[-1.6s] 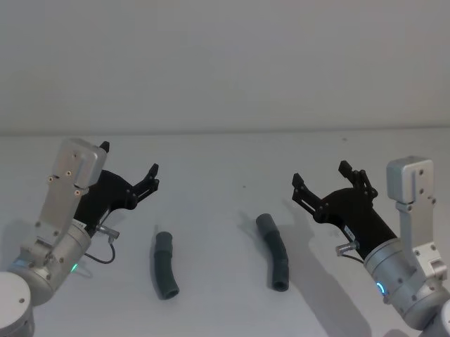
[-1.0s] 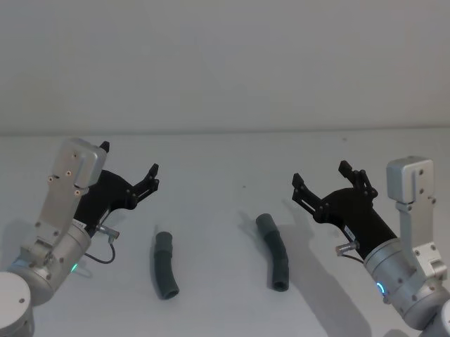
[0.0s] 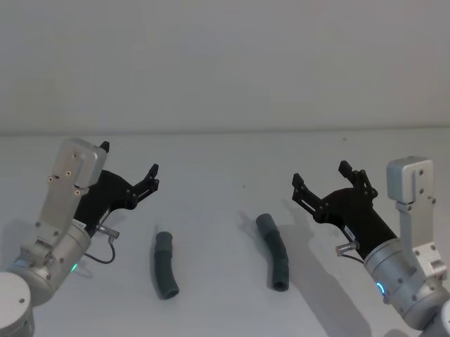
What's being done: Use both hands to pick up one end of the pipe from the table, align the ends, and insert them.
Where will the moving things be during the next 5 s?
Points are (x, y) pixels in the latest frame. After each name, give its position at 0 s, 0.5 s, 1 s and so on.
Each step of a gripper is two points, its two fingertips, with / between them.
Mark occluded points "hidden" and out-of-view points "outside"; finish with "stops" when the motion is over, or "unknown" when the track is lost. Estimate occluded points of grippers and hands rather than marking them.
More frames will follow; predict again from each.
robot's left gripper: (109, 144)/(155, 167) (109, 144)/(155, 166) (112, 123)/(158, 147) (128, 128)/(174, 150) (137, 166)/(185, 182) (133, 196)/(183, 208) (129, 216)/(180, 227) (130, 224)/(179, 235) (137, 223)/(184, 236) (138, 230)/(184, 243) (137, 238)/(183, 250)

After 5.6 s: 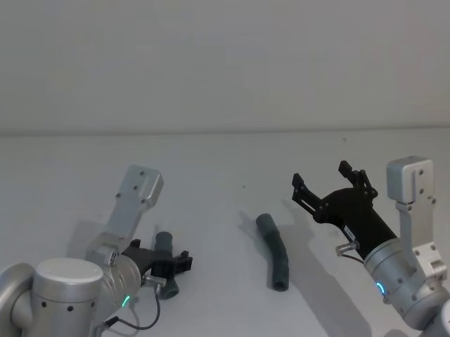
dark green pipe with white connector: (165, 264) (165, 264) (165, 264) (165, 264) (165, 264) (164, 264) (162, 264) (159, 263) (158, 263) (158, 256) (164, 239)
robot's left gripper: (139, 242)/(184, 255) (141, 242)/(185, 257) (145, 243)/(183, 255) (148, 244)/(181, 255) (150, 245)/(179, 254) (152, 246)/(177, 254) (154, 246)/(174, 253) (156, 247)/(172, 253) (156, 247)/(172, 252) (157, 243)/(172, 249) (167, 224)/(180, 232)

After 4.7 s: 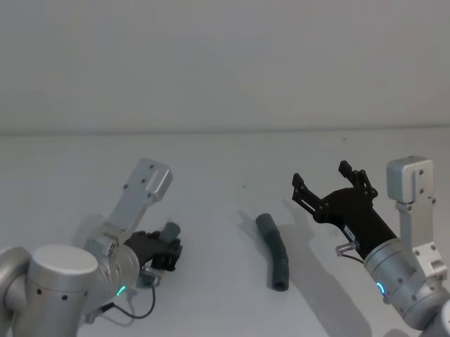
dark green pipe with white connector: (158, 251) (168, 231) (178, 215) (182, 200) (182, 192) (180, 187) stops
robot's left gripper: (160, 236)/(174, 243) (173, 216)/(185, 226) (187, 201)/(197, 214) (197, 189)/(203, 204) (199, 178)/(201, 196) (197, 176)/(198, 195) stops
robot's right gripper: (296, 176)/(341, 163) (292, 179)/(337, 163) (273, 195)/(314, 173) (259, 221)/(297, 195) (250, 230)/(288, 203) (249, 238)/(287, 211) (251, 246)/(289, 222) (250, 250)/(288, 229) (252, 249)/(285, 231) (261, 244)/(278, 235) (265, 242)/(275, 237)

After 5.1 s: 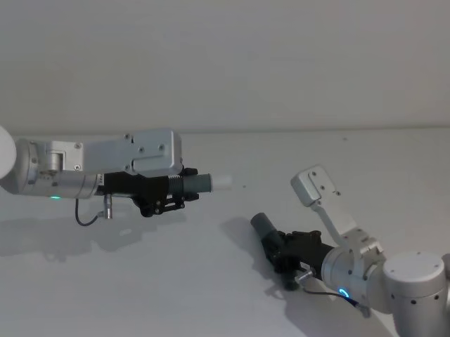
dark green bent pipe: (277, 250) (290, 235) (298, 218) (294, 206) (287, 196) (281, 185) (276, 182) (272, 180) (272, 177) stops
robot's right gripper: (266, 242)/(275, 236) (272, 230)/(281, 222) (281, 214)/(287, 203) (281, 202)/(283, 189) (270, 195)/(269, 180) (267, 190)/(265, 176) (263, 187)/(260, 173) (258, 187)/(255, 173) (258, 183)/(256, 169) (260, 181)/(258, 167) (255, 183)/(253, 169)

